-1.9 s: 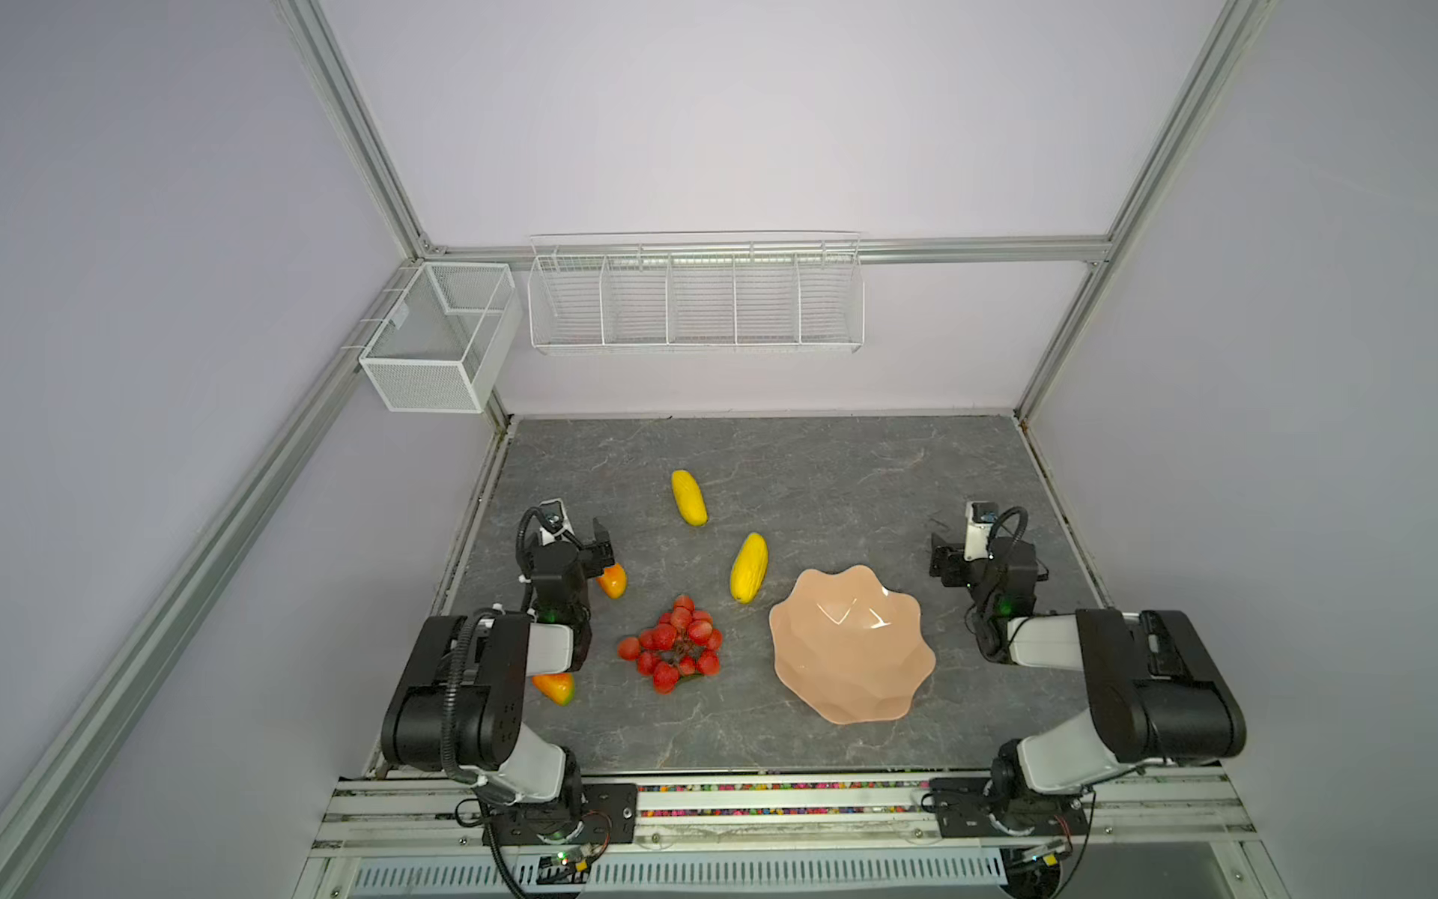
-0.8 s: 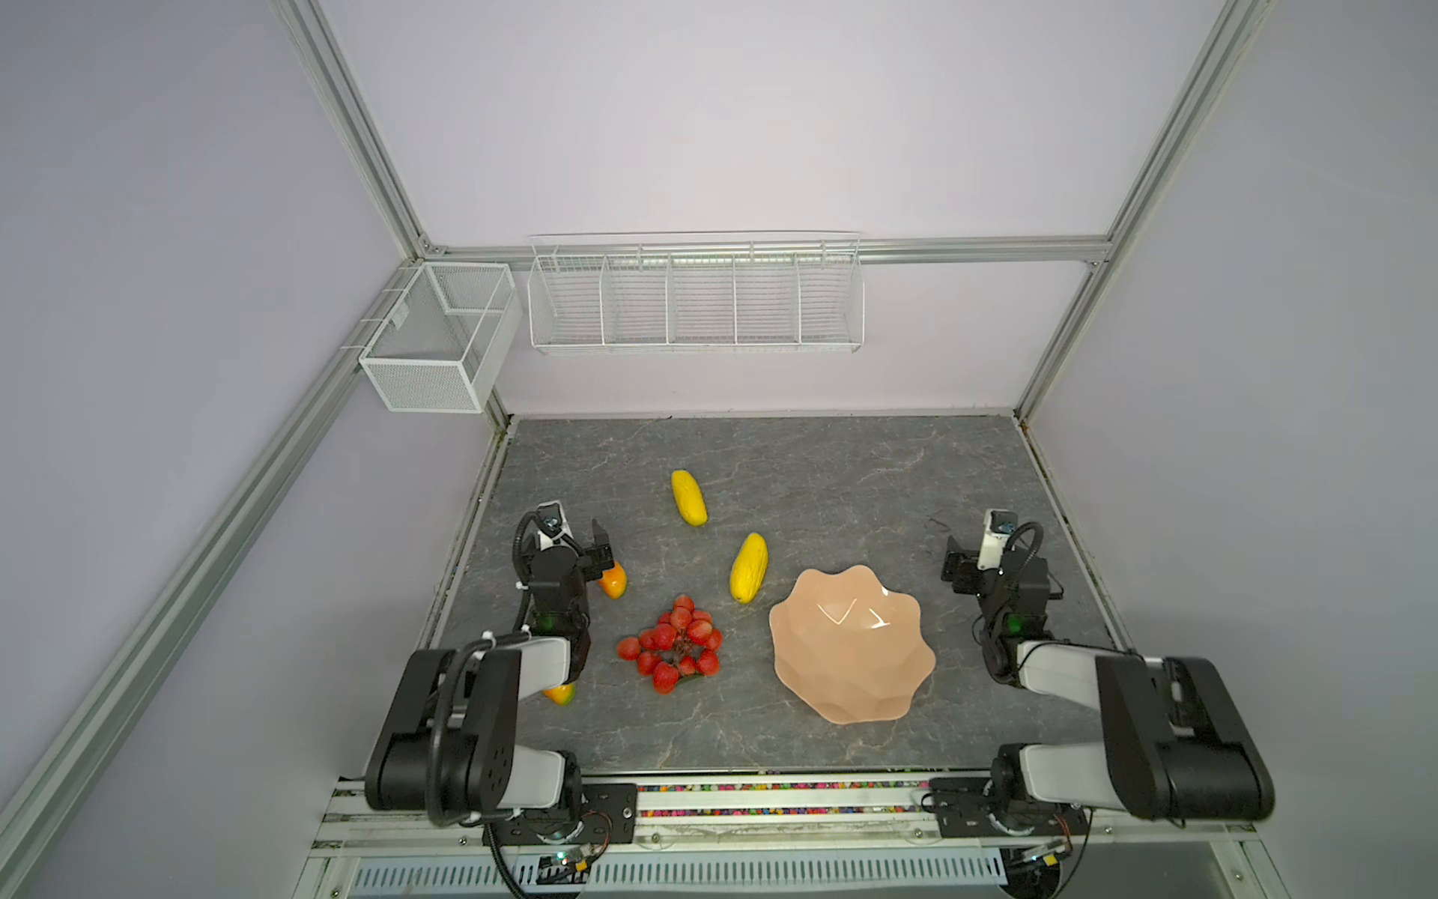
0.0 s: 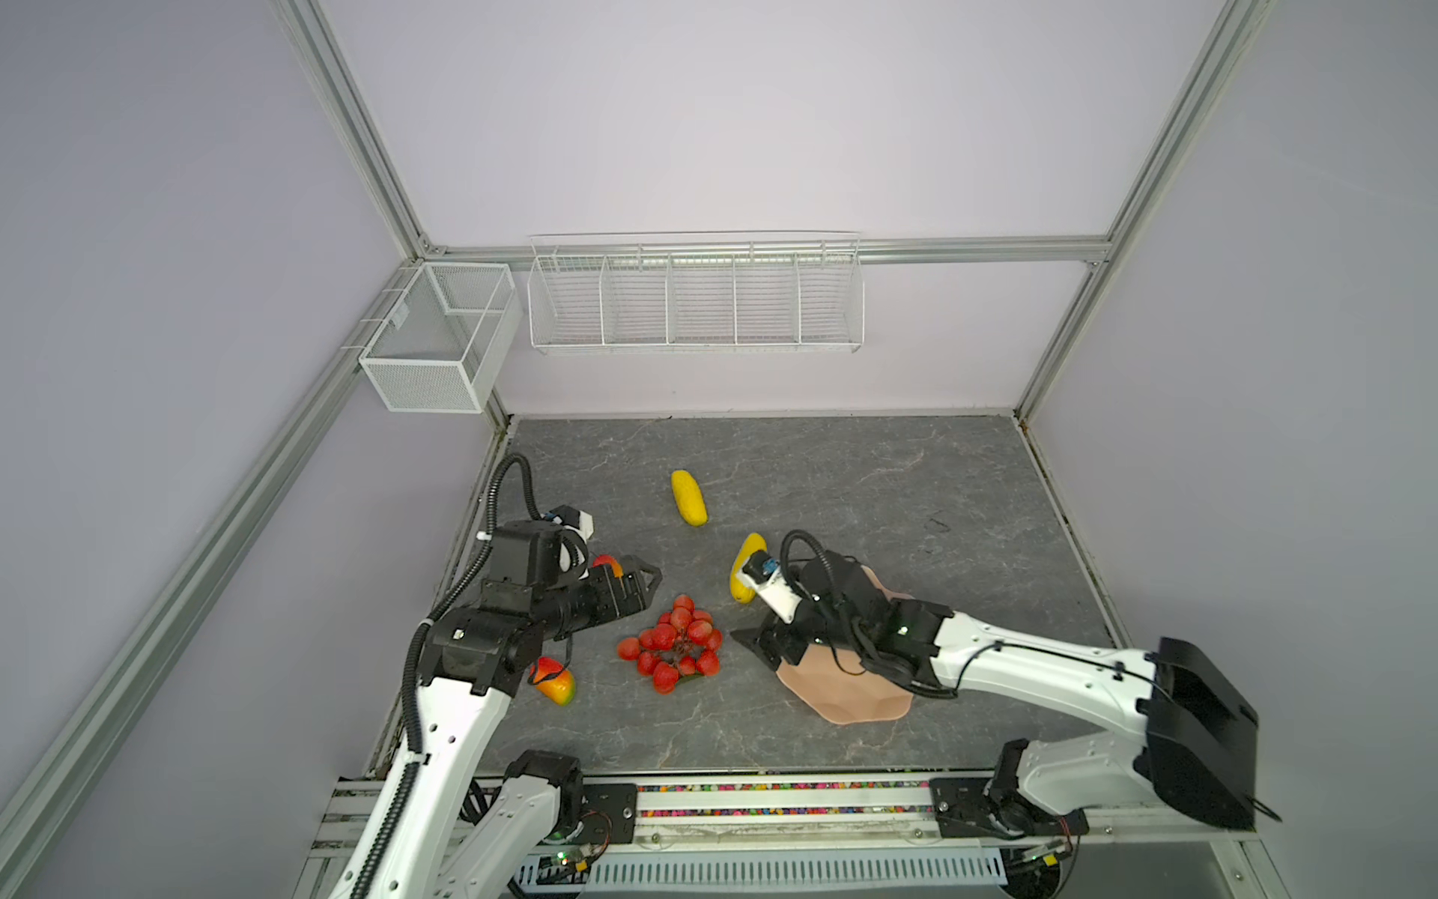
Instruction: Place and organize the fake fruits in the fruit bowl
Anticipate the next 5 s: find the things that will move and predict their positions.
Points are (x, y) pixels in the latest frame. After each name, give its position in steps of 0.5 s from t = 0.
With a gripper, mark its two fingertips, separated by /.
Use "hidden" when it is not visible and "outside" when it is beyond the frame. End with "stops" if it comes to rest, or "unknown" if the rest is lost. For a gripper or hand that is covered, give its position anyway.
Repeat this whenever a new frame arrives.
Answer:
red strawberry bunch: (670, 643) (670, 643) (670, 643) (657, 657) (705, 627) (801, 638) (850, 647) (841, 651) stops
robot's left gripper: (605, 594)/(658, 574) (586, 634)/(642, 611) (581, 634)/(638, 610) (578, 634)/(635, 610) (601, 600)/(653, 583) (728, 566)/(778, 575) (750, 564)/(801, 576) (739, 575)/(791, 586) (718, 544)/(769, 548) (731, 543)/(777, 547) (737, 540)/(781, 544)
robot's right gripper: (733, 634)/(761, 589) (658, 656)/(679, 614) (660, 662)/(672, 635) (666, 650)/(667, 647) (707, 576)/(708, 573) (848, 596)/(851, 594) (860, 622)/(862, 621) (839, 630)/(868, 608) (788, 606)/(828, 566) (767, 605)/(801, 566) (768, 607)/(801, 569)

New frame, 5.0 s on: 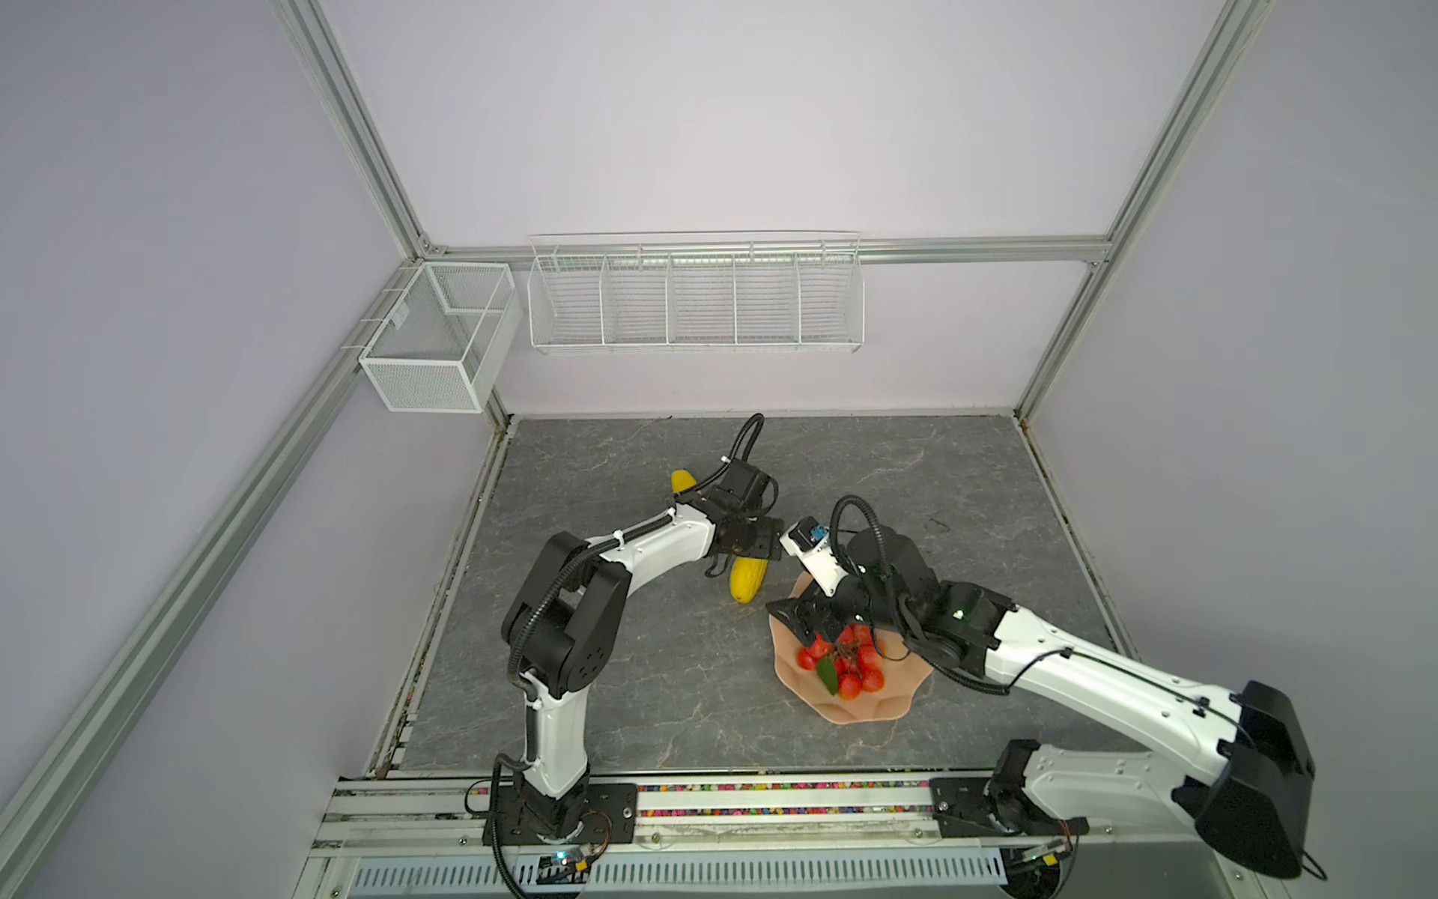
yellow oblong fruit: (748, 566) (748, 566) (770, 574) (791, 581) (798, 591) stops
yellow oblong fruit: (690, 497) (690, 497) (690, 497) (690, 497) (690, 497) (690, 497) (692, 498) (693, 498) (697, 502) (776, 528) (865, 575)
robot's left gripper: (737, 540)/(781, 544) (735, 552)/(774, 557) (737, 560)/(762, 563) (783, 557)/(807, 569) (796, 585)/(820, 599) (787, 577)/(823, 597) (680, 470)/(725, 469) (665, 488)/(698, 483) (692, 491)/(707, 487) (761, 501)/(776, 500) (860, 564)/(875, 565)
robot's right gripper: (768, 607)/(801, 569) (775, 614)/(807, 576) (789, 613)/(823, 576) (835, 624)/(872, 591) (845, 627)/(884, 594) (843, 627)/(882, 594) (795, 616)/(829, 578) (796, 608)/(830, 572) (804, 606)/(838, 569) (880, 614)/(926, 593) (896, 638)/(939, 619)

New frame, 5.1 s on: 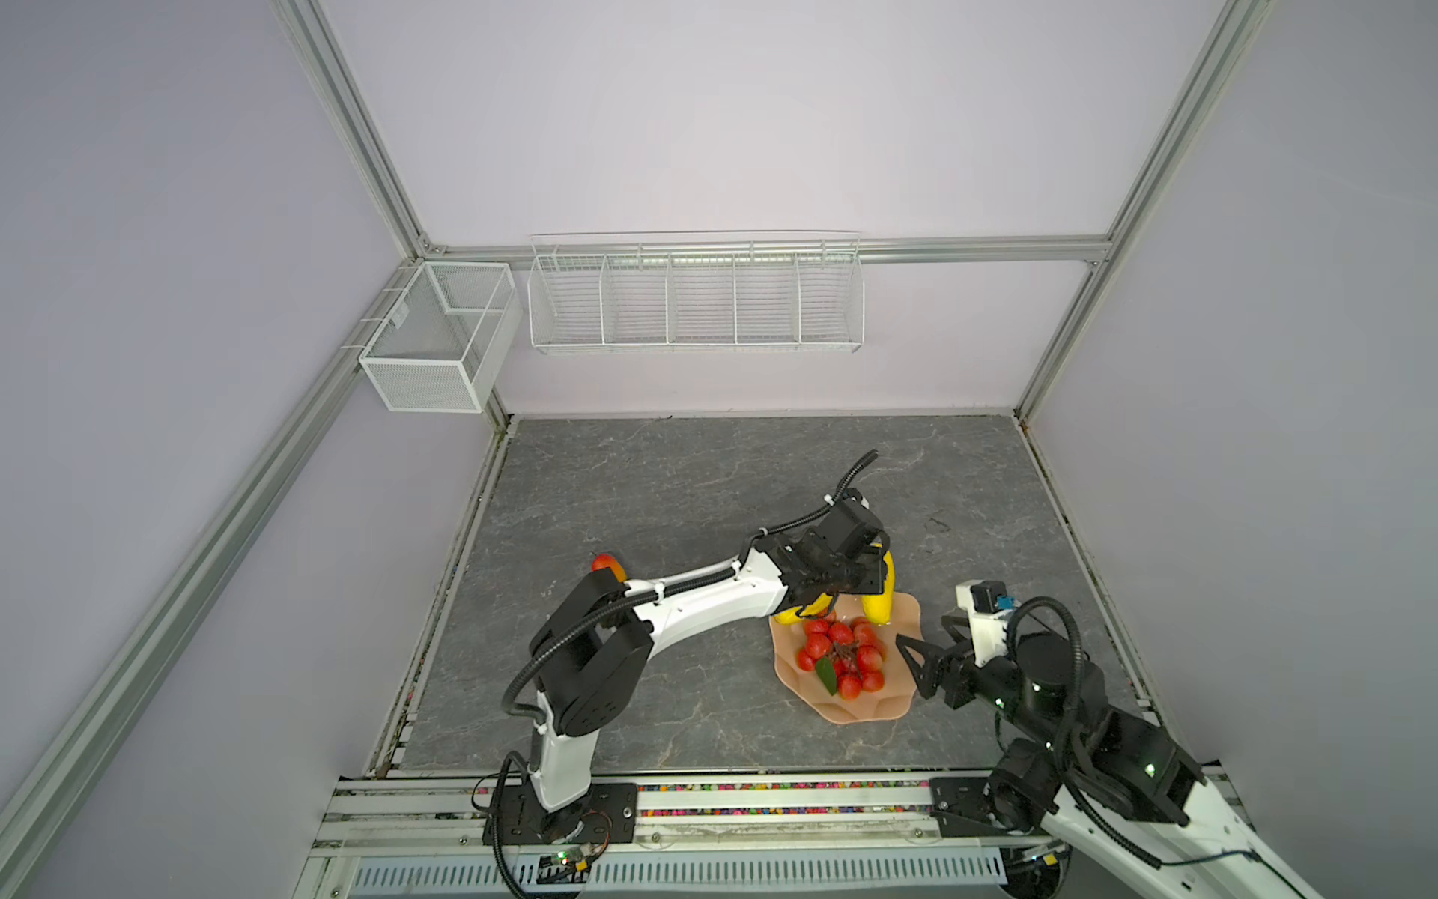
yellow oblong fruit: (878, 587) (888, 598) (883, 618) stops
red-orange mango: (609, 575) (609, 575) (609, 575) (609, 575) (609, 575) (612, 577) (616, 578) (631, 573) (755, 587) (779, 632) (785, 645)
robot's left gripper: (871, 570)/(886, 570) (881, 582)/(897, 581) (864, 594)/(893, 594) (786, 530)/(832, 530) (606, 565)/(646, 551) (596, 571)/(629, 556) (602, 579)/(630, 566) (626, 573)/(648, 565) (748, 590)/(769, 596) (782, 640)/(805, 649) (784, 644)/(814, 654)
robot's right gripper: (898, 638)/(941, 621) (912, 637)/(954, 622) (907, 637)/(951, 622) (862, 634)/(902, 611) (777, 624)/(804, 586) (757, 619)/(783, 580) (760, 612)/(786, 574) (802, 612)/(834, 578) (850, 632)/(889, 609) (863, 642)/(902, 622) (865, 643)/(904, 624)

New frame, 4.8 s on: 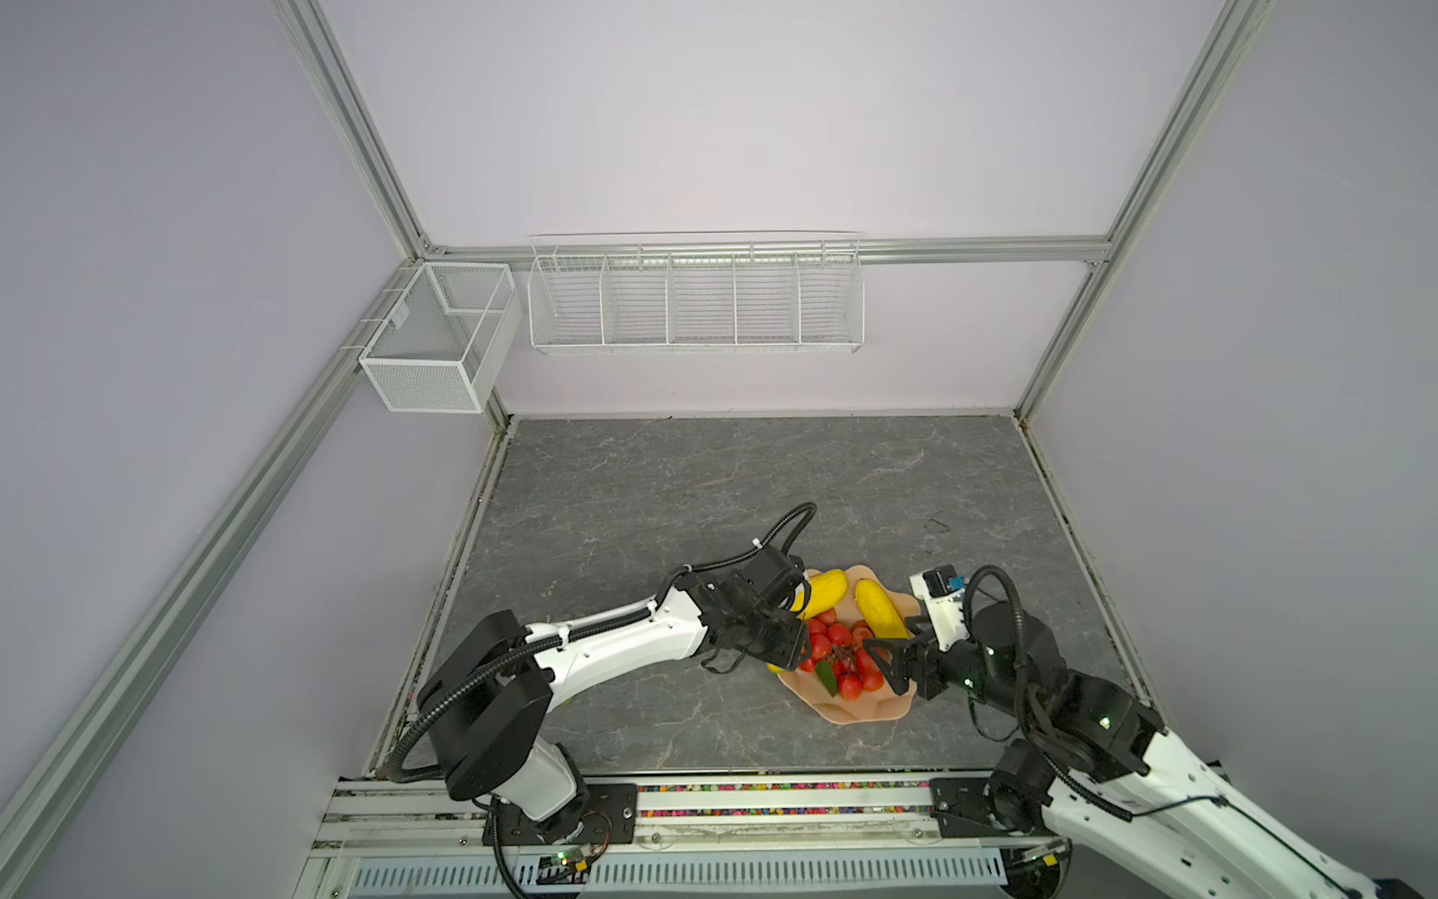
red-orange mango: hidden hidden (553, 679) hidden hidden hidden hidden (827, 575) (876, 632) (892, 688) (879, 694)
robot's left gripper: (784, 645)/(808, 654) (780, 635)/(814, 646) (686, 589)/(733, 590) (550, 674)/(592, 641) (542, 698)/(577, 661) (569, 681)/(589, 661) (605, 628)/(625, 615) (798, 581)/(819, 591) (871, 646)/(888, 664) (875, 702)/(890, 722) (859, 699)/(878, 724)
robot's right gripper: (865, 642)/(904, 623) (861, 644)/(901, 624) (825, 633)/(858, 600) (758, 659)/(778, 613) (754, 665)/(771, 618) (778, 640)/(798, 599) (805, 630)/(830, 593) (887, 625)/(924, 619) (895, 667)/(925, 661) (918, 693)/(945, 684) (923, 701)/(951, 692)

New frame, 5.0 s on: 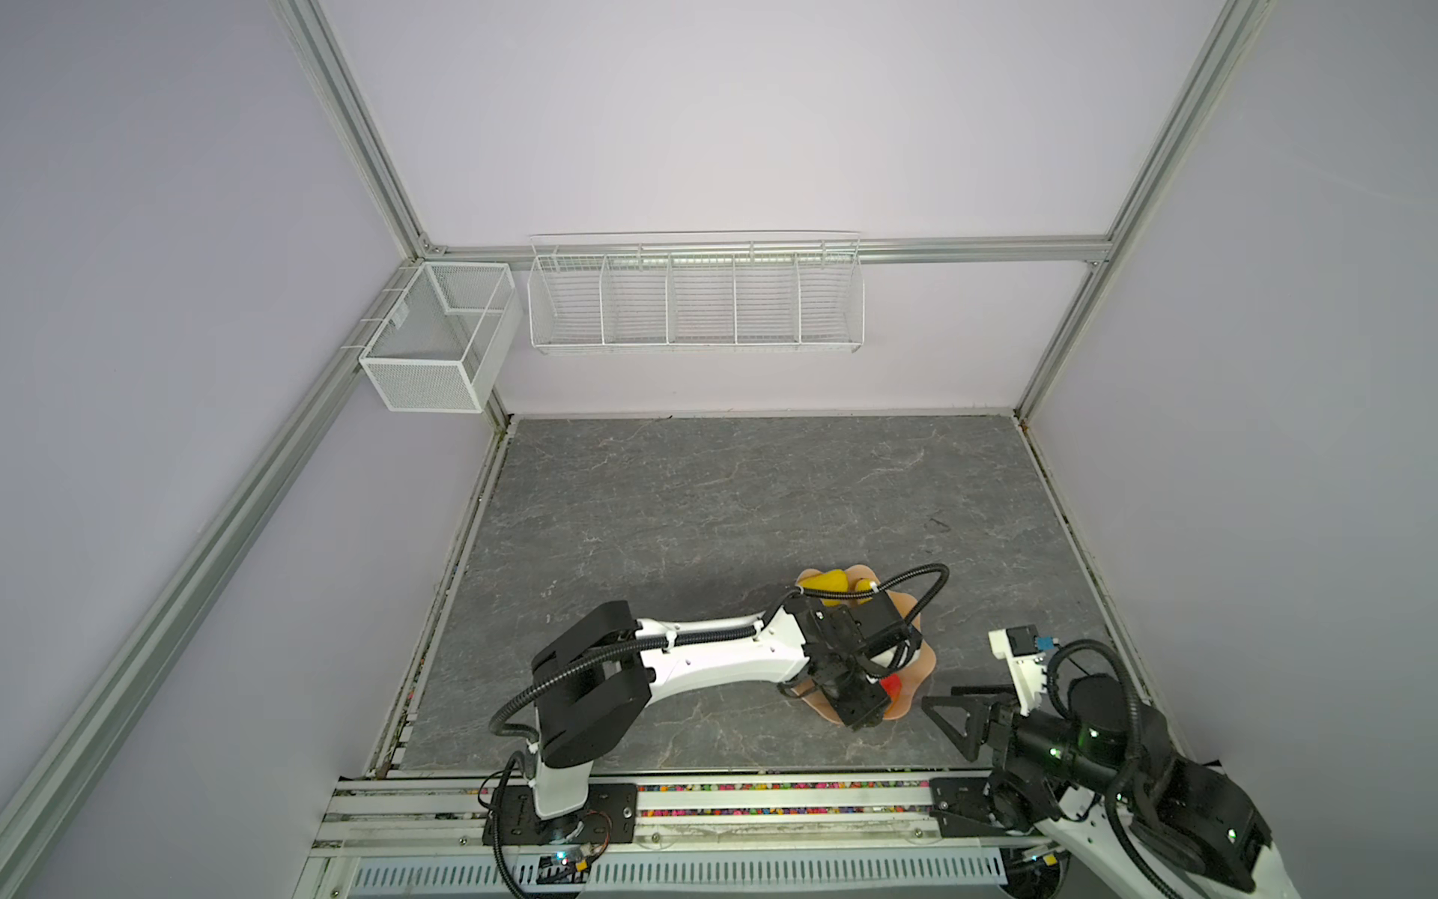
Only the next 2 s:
robot's left gripper: (858, 698)/(877, 724) (848, 650)/(888, 709) (622, 501)/(685, 501) (511, 573)/(567, 547) (531, 549)/(586, 532)
robot's right gripper: (923, 701)/(951, 692) (913, 686)/(943, 677) (878, 578)/(922, 575) (957, 553)/(1005, 563) (931, 542)/(975, 542)

